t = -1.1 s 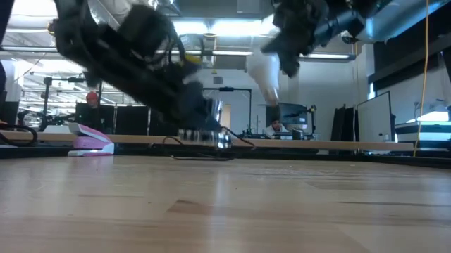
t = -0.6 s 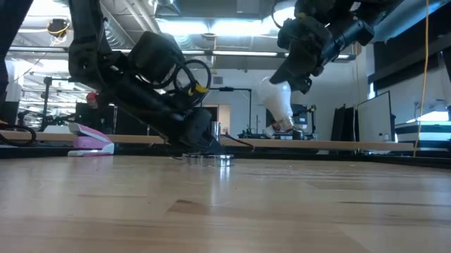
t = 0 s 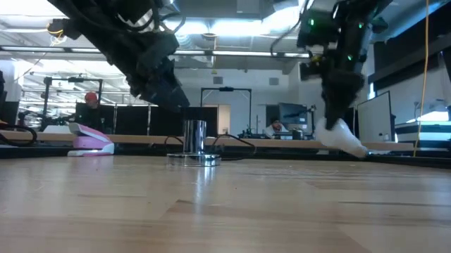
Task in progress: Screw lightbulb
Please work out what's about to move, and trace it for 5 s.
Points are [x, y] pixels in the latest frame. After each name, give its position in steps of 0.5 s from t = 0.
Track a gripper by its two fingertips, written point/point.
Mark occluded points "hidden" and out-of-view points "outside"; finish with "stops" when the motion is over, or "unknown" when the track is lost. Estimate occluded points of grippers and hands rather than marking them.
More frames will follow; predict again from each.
white lightbulb: [340, 138] [335, 153] [354, 153] [358, 153] stops
robot's left gripper: [180, 111]/[188, 107] [178, 110]/[185, 104] [184, 74]/[191, 63] [154, 48]/[154, 37] [142, 55]/[138, 46] [124, 54]/[119, 44] [120, 58]/[115, 49] stops
robot's right gripper: [326, 125]/[326, 125] [322, 150]/[319, 148] [328, 108]/[322, 109] [315, 54]/[312, 71] [339, 69]/[333, 89] [354, 59]/[343, 80] [352, 65]/[344, 85] stops

